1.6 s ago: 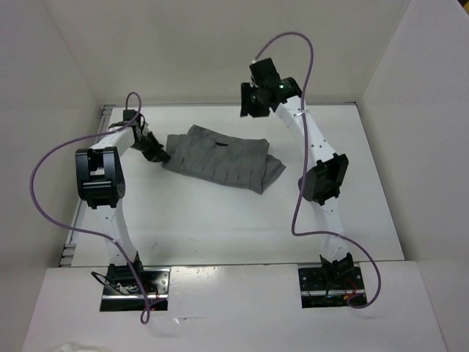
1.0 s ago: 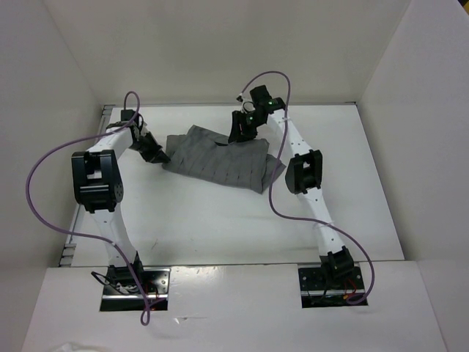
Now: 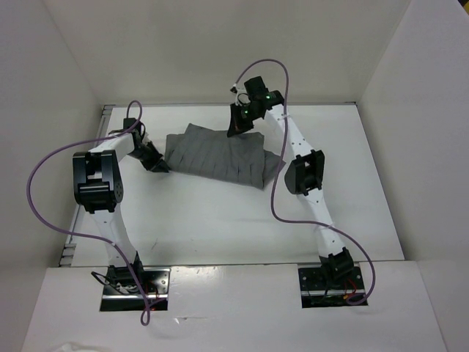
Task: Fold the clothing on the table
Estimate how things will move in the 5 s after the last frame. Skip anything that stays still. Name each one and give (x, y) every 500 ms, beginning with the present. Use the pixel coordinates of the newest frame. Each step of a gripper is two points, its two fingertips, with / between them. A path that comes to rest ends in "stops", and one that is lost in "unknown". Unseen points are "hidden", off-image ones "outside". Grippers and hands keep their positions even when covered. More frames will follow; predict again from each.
gray pleated skirt: (222, 155) (222, 153) (223, 151) (222, 149) (221, 148) (219, 148) (219, 149) (225, 151) (230, 154) (221, 149) (220, 146)
robot's left gripper: (168, 171)/(169, 169) (167, 174)/(168, 172) (176, 146)/(181, 143) (187, 148)/(191, 146) (186, 153)/(191, 151) (190, 156)/(194, 154) (218, 149)/(219, 148) (223, 166)/(223, 166) (251, 178)/(254, 178) (188, 140)/(195, 137) (175, 162)/(180, 159)
robot's right gripper: (228, 136)/(228, 136) (237, 136)/(243, 137) (263, 118)/(280, 121) (263, 171)/(280, 178) (258, 161)/(272, 171) (260, 164)/(260, 164) (265, 160)/(265, 160) (264, 149)/(264, 149) (235, 133)/(235, 133) (236, 136)/(236, 136) (229, 126)/(229, 126)

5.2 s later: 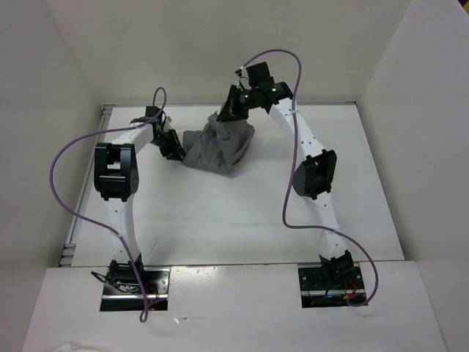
gray pleated skirt: (219, 144) (221, 149) (219, 149) (219, 149) (220, 149) (220, 149) (220, 149) (221, 148) (220, 143) (216, 137) (206, 136)
robot's left gripper: (183, 160)/(187, 157) (190, 161)/(193, 159) (180, 140)/(188, 137) (196, 156)/(207, 152) (198, 166)/(211, 163) (183, 153)/(199, 148) (191, 168)/(205, 162) (206, 161)/(207, 161) (214, 119)/(214, 119) (200, 137)/(200, 137) (184, 140)/(196, 137)
robot's right gripper: (216, 121)/(216, 121) (196, 140)/(204, 143) (225, 99)/(239, 103) (280, 133)/(297, 136) (277, 145)/(294, 147) (275, 144)/(293, 146) (275, 146)/(293, 148) stops

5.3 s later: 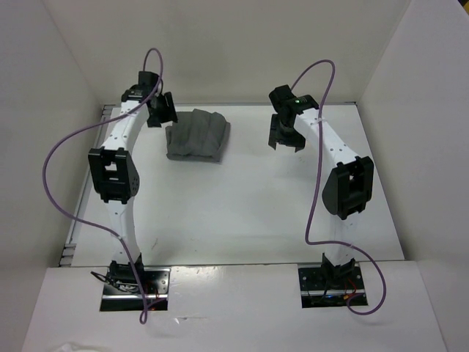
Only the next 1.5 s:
robot's left gripper: (162, 125)/(177, 121) (188, 115)/(188, 115) (190, 150)/(190, 150) (143, 120)/(155, 111)
robot's right gripper: (277, 148)/(295, 150) (287, 148)/(287, 148) (292, 146)/(292, 146) (283, 146)/(302, 148)

